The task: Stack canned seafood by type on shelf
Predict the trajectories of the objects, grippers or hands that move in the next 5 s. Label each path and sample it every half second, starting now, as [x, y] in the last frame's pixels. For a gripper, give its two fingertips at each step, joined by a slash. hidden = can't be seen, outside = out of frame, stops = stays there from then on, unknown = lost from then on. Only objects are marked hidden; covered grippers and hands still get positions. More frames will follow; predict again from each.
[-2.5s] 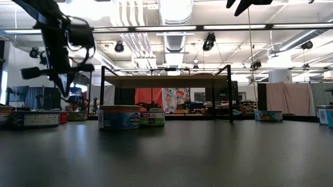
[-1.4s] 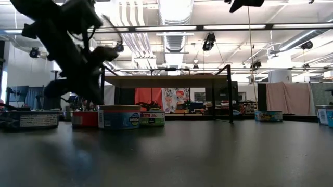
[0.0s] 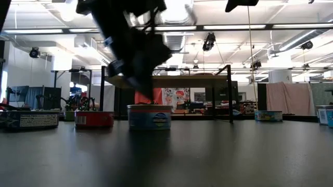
red albacore tuna can: [94, 119] [94, 119] [94, 119] [94, 119] [91, 120] [64, 124] [48, 127] [48, 127] [84, 126] [120, 124] [142, 124]
left gripper: [151, 101]/[153, 100] [127, 87]/[130, 86] [104, 73]/[107, 72] [91, 94]/[94, 93] [88, 110]/[91, 109] [50, 94]/[55, 93] outside outside outside outside [77, 87]/[81, 85]
right gripper: [226, 11]/[228, 12] outside outside outside outside outside [169, 31]/[180, 41] [177, 54]/[187, 63] [221, 53]/[233, 57] [264, 52]/[279, 52] [280, 69]/[291, 63]

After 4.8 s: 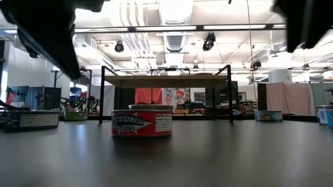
red albacore tuna can: [142, 124] [142, 124] [142, 124] [139, 124] [136, 124] [133, 124] [132, 123] [132, 122] [146, 108] [183, 41] [206, 34]
blue Wild Planet can: [150, 117] [150, 117] [150, 117] [150, 117] [150, 117] [150, 117] [148, 117] hidden [142, 116] stops
left gripper: [74, 80]/[79, 78] [80, 97]/[85, 96] [85, 114]/[91, 113] [89, 122]/[94, 121] [93, 130]/[98, 128] [96, 136]/[101, 135] [102, 137]/[107, 135] [113, 125]/[118, 123] [81, 75]/[86, 75] [123, 36]/[127, 35] [149, 5]/[153, 4]
right gripper: [290, 52]/[307, 48] [266, 95]/[267, 86] [241, 138]/[228, 124] [202, 138]/[199, 125] [163, 138]/[169, 127] [130, 138]/[145, 129] [124, 138]/[141, 129] [124, 135]/[141, 128] [137, 119]/[154, 115] [177, 39]/[194, 49] [200, 34]/[216, 42]

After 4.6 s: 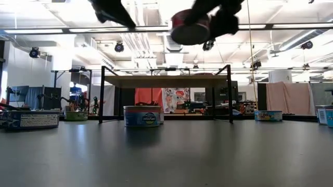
red albacore tuna can: [190, 27] [209, 37] [207, 56] [202, 66] [202, 66] [203, 68] [201, 70] [200, 70] [199, 70] [196, 71] [196, 71]
left gripper: [132, 29]/[135, 27] [153, 5]/[157, 3] [167, 35]/[170, 33] [172, 45]/[175, 43] [176, 51]/[179, 48] [194, 53]/[196, 51] [199, 54]/[201, 53] [197, 59]/[199, 58] [196, 66]/[198, 65] [193, 68]/[195, 66] [193, 61]/[195, 58]
right gripper: [185, 23]/[202, 35] [203, 38]/[219, 45] [200, 58]/[215, 60] [195, 69]/[211, 69] [194, 69]/[211, 70] [195, 71]/[212, 72] [193, 73]/[211, 73] [192, 72]/[211, 73] [191, 72]/[210, 73] [198, 66]/[213, 69] [200, 56]/[211, 57]

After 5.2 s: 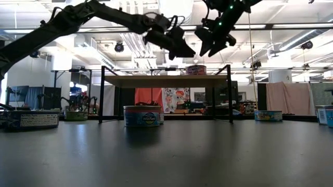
left gripper: [194, 56]/[196, 54] [186, 54]/[189, 51] [177, 39]/[180, 36] [171, 20]/[173, 17] [172, 18]/[174, 16] [151, 32]/[155, 30] [113, 47]/[118, 45] [85, 68]/[90, 66] [95, 107]/[99, 105] [111, 124]/[115, 122] [119, 127]/[122, 125]
right gripper: [201, 56]/[209, 57] [200, 66]/[203, 67] [201, 61]/[203, 61] [202, 45]/[205, 46] [202, 20]/[204, 25] [200, 13]/[202, 16] [181, 22]/[183, 24] [162, 19]/[174, 37] [144, 76]/[163, 85] [150, 111]/[165, 107] [142, 123]/[158, 118]

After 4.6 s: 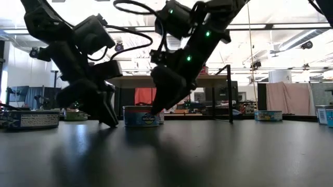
blue Wild Planet can: [142, 116] [142, 116] [145, 106] [149, 89] [153, 72] [178, 46] [182, 59] [182, 69] [181, 69] [178, 69] [178, 69]
left gripper: [114, 127]/[118, 125] [120, 127]/[123, 125] [121, 119]/[124, 117] [119, 106]/[123, 104] [117, 93]/[121, 91] [127, 33]/[130, 30] [131, 18]/[135, 15] [142, 23]/[145, 20] [161, 39]/[164, 37] [179, 53]/[182, 51] [179, 59]/[182, 57]
right gripper: [152, 115]/[166, 110] [140, 125]/[156, 120] [139, 115]/[158, 113] [142, 96]/[165, 97] [145, 76]/[173, 82] [168, 49]/[191, 55] [174, 64]/[194, 65] [174, 73]/[194, 73] [174, 73]/[193, 73] [172, 73]/[191, 73] [171, 73]/[190, 73]

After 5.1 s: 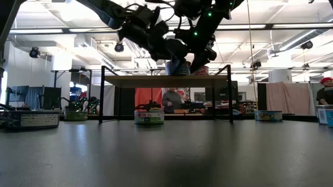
blue Wild Planet can: [178, 69] [178, 69] [176, 70] [175, 70] [174, 71] [177, 72] [182, 74] stops
left gripper: [178, 60]/[181, 58] [175, 63]/[177, 62] [174, 64]/[177, 62] [154, 46]/[156, 44] [128, 24]/[131, 22] [113, 10]/[115, 8] [112, 6]/[115, 4] [113, 1]/[116, 0] [118, 1]/[120, 0] outside outside
right gripper: [171, 73]/[190, 73] [172, 73]/[191, 73] [173, 48]/[187, 52] [170, 51]/[180, 54] [167, 61]/[172, 63] [167, 68]/[170, 69] [173, 71]/[175, 71] [174, 71]/[176, 71] [177, 65]/[179, 66] [177, 37]/[180, 39] [178, 8]/[181, 11]

